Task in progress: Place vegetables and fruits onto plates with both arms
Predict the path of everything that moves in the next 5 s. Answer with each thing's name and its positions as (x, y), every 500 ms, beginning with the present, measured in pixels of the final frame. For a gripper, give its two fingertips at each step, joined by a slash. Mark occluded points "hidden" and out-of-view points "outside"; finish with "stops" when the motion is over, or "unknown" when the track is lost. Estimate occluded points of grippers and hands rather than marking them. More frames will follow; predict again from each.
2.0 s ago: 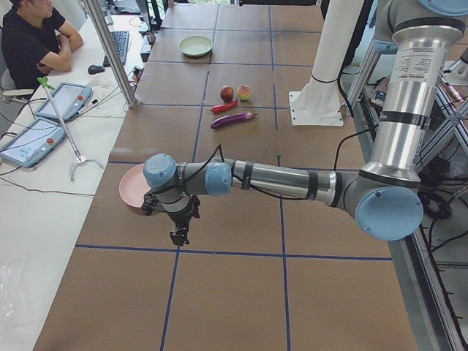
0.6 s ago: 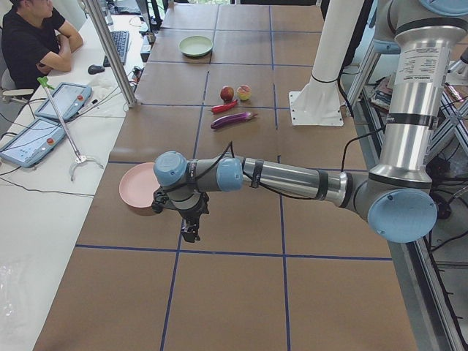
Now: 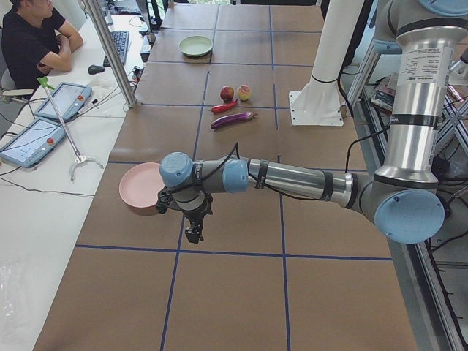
red pomegranate: (227, 94) (227, 94) (227, 94) (227, 94) (227, 94) (227, 94) (227, 94) (216, 75) (202, 51) (193, 39) (190, 42)
robot's left gripper: (201, 239)/(209, 215) (201, 236)/(210, 212) (201, 236)/(210, 212) (198, 235)/(208, 212) (198, 234)/(208, 211) (199, 232)/(208, 208) (202, 221)/(210, 199) (203, 197)/(209, 177) (207, 162)/(209, 145) (219, 139)/(218, 124) (228, 129)/(225, 117)
robot's right gripper: (235, 7)/(234, 2) (229, 23)/(230, 19) (231, 54)/(233, 48) (226, 81)/(230, 73) (220, 91)/(226, 83) (221, 96)/(227, 87) (221, 96)/(226, 88) (213, 79)/(217, 73) (197, 50)/(200, 43) (190, 41)/(193, 34) (189, 38)/(193, 30)

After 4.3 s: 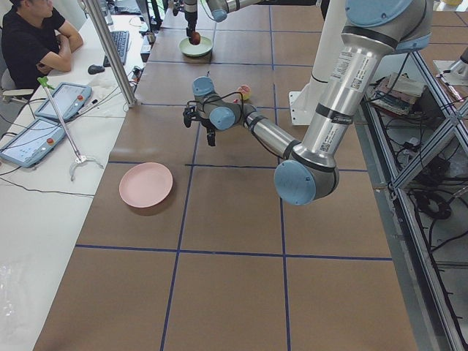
red pomegranate: (195, 38) (191, 41) (188, 44) (185, 46) (187, 44) (189, 42) stops
purple eggplant: hidden hidden hidden (228, 123) (195, 139) (162, 156) (138, 170) (138, 179) (137, 183) stops
robot's left gripper: (213, 146)/(213, 131) (228, 133)/(224, 119) (228, 128)/(224, 116) (225, 127)/(223, 119) (189, 126)/(189, 120) (146, 156)/(147, 149) (126, 178)/(126, 172) (126, 185)/(126, 171) (126, 184)/(126, 168) (126, 183)/(125, 166) (126, 178)/(125, 162)
robot's right gripper: (191, 42)/(194, 35) (190, 39)/(193, 32) (188, 36)/(191, 28) (192, 36)/(195, 30) (207, 54)/(211, 49) (223, 68)/(228, 63) (232, 76)/(237, 71) (240, 84)/(245, 78) (237, 92)/(244, 85) (235, 97)/(243, 89) (236, 96)/(243, 90)

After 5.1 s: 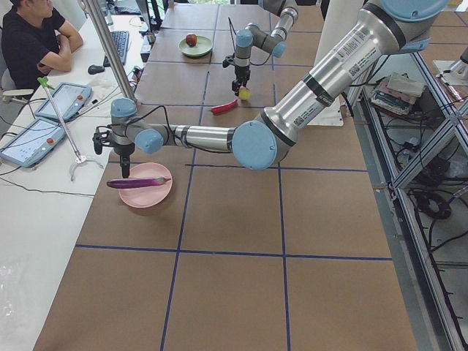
yellow-pink peach: (244, 94) (227, 73) (211, 53) (200, 44) (194, 43) (192, 46) stops
red chili pepper: (224, 108) (224, 108) (224, 108) (224, 108) (224, 108) (224, 108) (214, 108) (196, 108) (179, 117) (166, 148) (152, 180)
robot's left gripper: (126, 177)/(124, 161) (129, 164)/(126, 147) (162, 132)/(157, 117) (189, 115)/(183, 100) (204, 111)/(198, 98) (224, 113)/(217, 101) (225, 113)/(220, 103) (214, 109)/(212, 106) (167, 124)/(166, 119) (138, 170)/(138, 165) (134, 191)/(135, 186)
robot's right gripper: (236, 96)/(243, 90) (229, 84)/(236, 78) (207, 56)/(212, 49) (192, 44)/(196, 37) (191, 46)/(195, 38) (189, 45)/(193, 36) (188, 42)/(192, 33) (188, 42)/(193, 33) (188, 41)/(192, 33) stops

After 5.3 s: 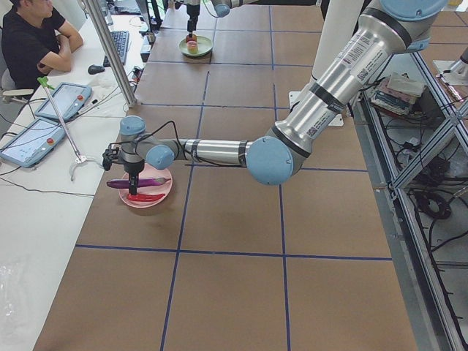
robot's left gripper: (134, 194)/(136, 183) (141, 188)/(144, 170) (129, 195)/(138, 175) (127, 218)/(140, 195) (154, 227)/(165, 202) (178, 231)/(186, 206) (187, 230)/(195, 205) (189, 222)/(198, 198) (194, 222)/(203, 198) (195, 221)/(205, 197) (195, 217)/(205, 195)
robot's right gripper: (191, 38)/(195, 32) (196, 24)/(200, 18) (206, 7)/(207, 2) outside outside outside outside stops

